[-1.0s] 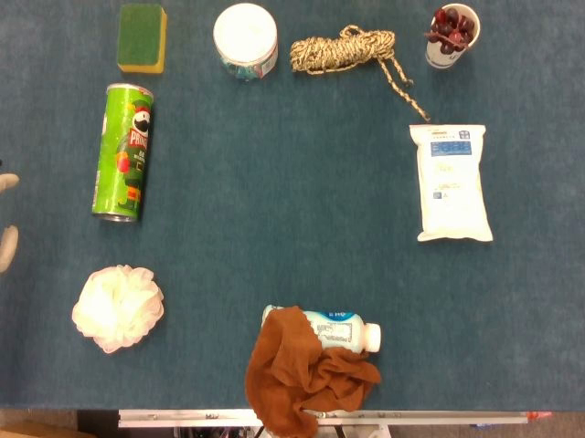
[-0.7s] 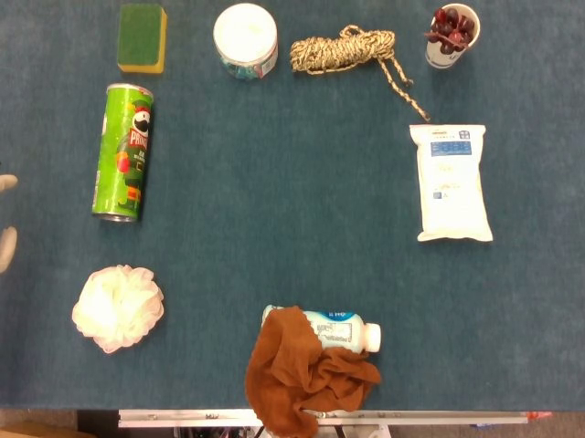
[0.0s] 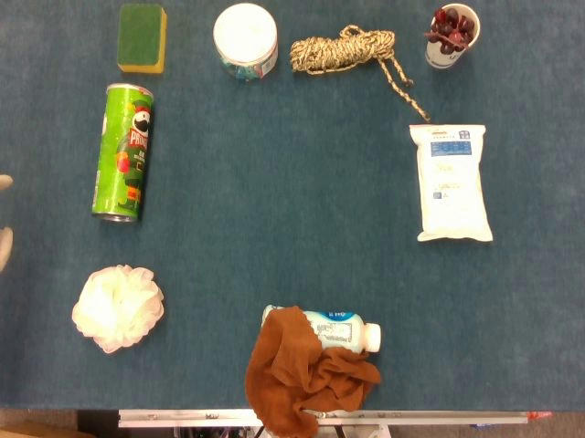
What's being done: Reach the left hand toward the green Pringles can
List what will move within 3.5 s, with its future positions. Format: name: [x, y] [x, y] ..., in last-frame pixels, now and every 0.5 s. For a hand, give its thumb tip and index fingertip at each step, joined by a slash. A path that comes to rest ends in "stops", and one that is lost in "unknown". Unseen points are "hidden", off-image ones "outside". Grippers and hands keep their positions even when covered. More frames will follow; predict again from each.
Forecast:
white and black robot hand: [7, 230]/[10, 181] [6, 229]/[13, 181] [0, 226]/[27, 179] [0, 222]/[21, 158] [3, 224]/[26, 159] [51, 231]/[87, 168] [98, 214]/[144, 152] [139, 229]/[199, 176]

